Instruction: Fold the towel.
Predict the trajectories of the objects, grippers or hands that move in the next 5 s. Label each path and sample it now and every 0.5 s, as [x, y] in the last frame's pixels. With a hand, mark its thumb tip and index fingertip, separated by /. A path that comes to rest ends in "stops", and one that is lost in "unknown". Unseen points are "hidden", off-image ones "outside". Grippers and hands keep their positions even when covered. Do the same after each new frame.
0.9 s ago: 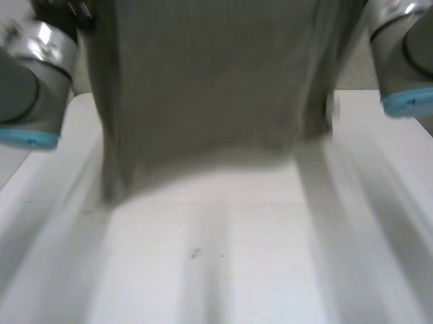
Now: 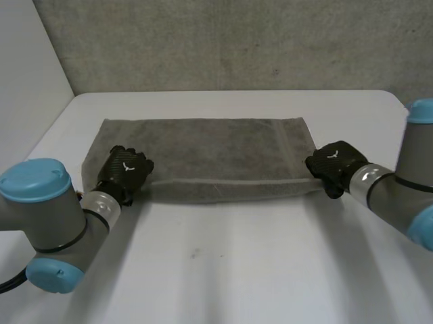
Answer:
gray towel: [205, 159] [213, 165] [220, 172] [221, 153] [222, 150] [224, 139] [219, 78] [226, 151] [243, 212] [241, 205] [239, 197]
left robot hand: [139, 188]/[150, 167] [132, 202]/[145, 175] [125, 217]/[140, 183] [94, 167]/[107, 136] [71, 133]/[82, 109] [89, 190]/[106, 173] outside [103, 162]/[117, 142] [93, 234]/[115, 213] [101, 215]/[124, 181] [108, 196]/[133, 148]
right robot hand: [325, 184]/[309, 165] [338, 191]/[323, 172] [351, 198]/[337, 179] [370, 165]/[356, 146] [384, 146]/[367, 128] [373, 193]/[350, 178] outside [352, 165]/[334, 147] [394, 230]/[365, 211] [383, 224]/[357, 197] [372, 219]/[348, 183]

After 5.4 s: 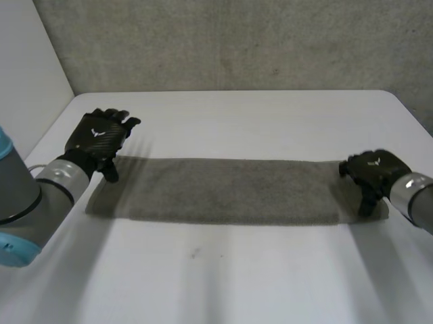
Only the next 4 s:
gray towel: [237, 191] [234, 190] [305, 203] [280, 203] [267, 201] [265, 200] [258, 200] [247, 202] [236, 203]
left robot hand: [114, 180]/[139, 122] [114, 191]/[136, 131] [110, 188]/[132, 125] [116, 181]/[136, 115] [142, 189]/[165, 125] [174, 203]/[200, 141] [187, 209]/[212, 148] [190, 210]/[210, 149] [192, 211]/[207, 151]
right robot hand: [363, 215]/[342, 172] [370, 211]/[359, 187] outside [206, 211]/[195, 194] [254, 204]/[243, 186] [315, 196]/[304, 175] [326, 194]/[312, 165] [304, 194]/[285, 156] [281, 195]/[258, 147]

